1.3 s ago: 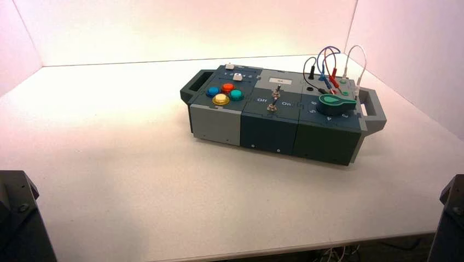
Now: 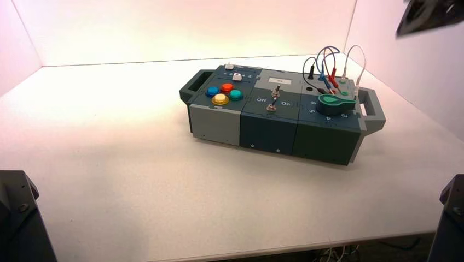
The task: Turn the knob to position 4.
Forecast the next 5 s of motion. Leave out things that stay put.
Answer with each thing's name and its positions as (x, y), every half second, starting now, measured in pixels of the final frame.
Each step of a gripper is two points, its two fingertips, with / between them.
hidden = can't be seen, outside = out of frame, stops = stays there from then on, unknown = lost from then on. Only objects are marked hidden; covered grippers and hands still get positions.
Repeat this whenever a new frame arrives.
robot's right gripper: (417, 20)/(417, 20) (385, 67)/(385, 67) (369, 88)/(369, 88) (362, 86)/(362, 86) (356, 93)/(356, 93) (354, 97)/(355, 97) (354, 100)/(354, 100) (358, 103)/(358, 103) (350, 103)/(351, 103) (352, 107)/(352, 107) (349, 110)/(349, 110)

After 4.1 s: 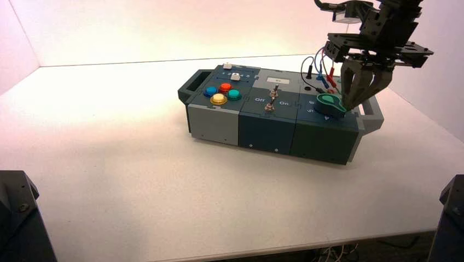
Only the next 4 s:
robot's right gripper: (351, 104)/(351, 104) (352, 108)/(353, 108) (347, 111)/(348, 111) (346, 113)/(346, 113) (345, 113)/(345, 113) (340, 114)/(340, 114) (341, 116)/(341, 116) (346, 107)/(346, 107) (356, 99)/(356, 99)

